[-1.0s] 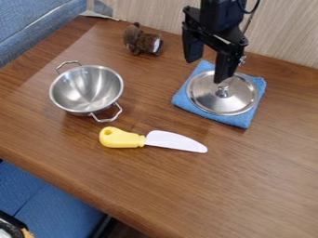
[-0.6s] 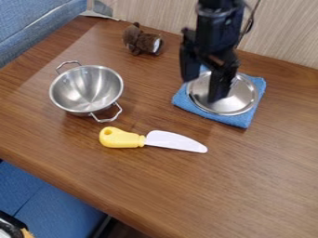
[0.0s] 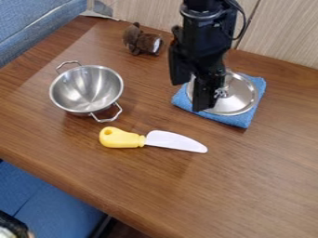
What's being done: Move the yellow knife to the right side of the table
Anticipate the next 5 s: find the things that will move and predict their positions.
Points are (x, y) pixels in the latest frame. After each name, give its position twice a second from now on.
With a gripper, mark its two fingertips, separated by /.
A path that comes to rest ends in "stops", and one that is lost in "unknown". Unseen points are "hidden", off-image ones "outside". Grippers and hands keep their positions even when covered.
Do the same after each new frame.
toy knife with yellow handle: (151, 140) (151, 140) (151, 140) (147, 131) (148, 127) (160, 140) (176, 154) (207, 166) (244, 170) (248, 172) (252, 175)
black robot gripper: (180, 82)/(202, 109) (163, 108)/(173, 142) (131, 125)/(135, 156) (128, 128)/(130, 146) (129, 126)/(131, 141) (141, 144)/(145, 159) (156, 161)/(166, 178) (184, 175)/(202, 195) (221, 178)/(242, 200) (226, 174)/(253, 201) (231, 170)/(264, 202)

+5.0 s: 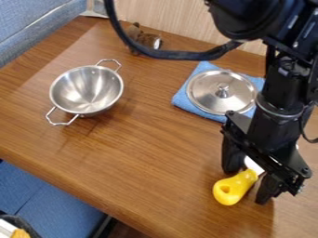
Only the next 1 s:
black robot gripper: (231, 170)/(264, 202) (220, 157)/(256, 190) (212, 142)/(250, 175)

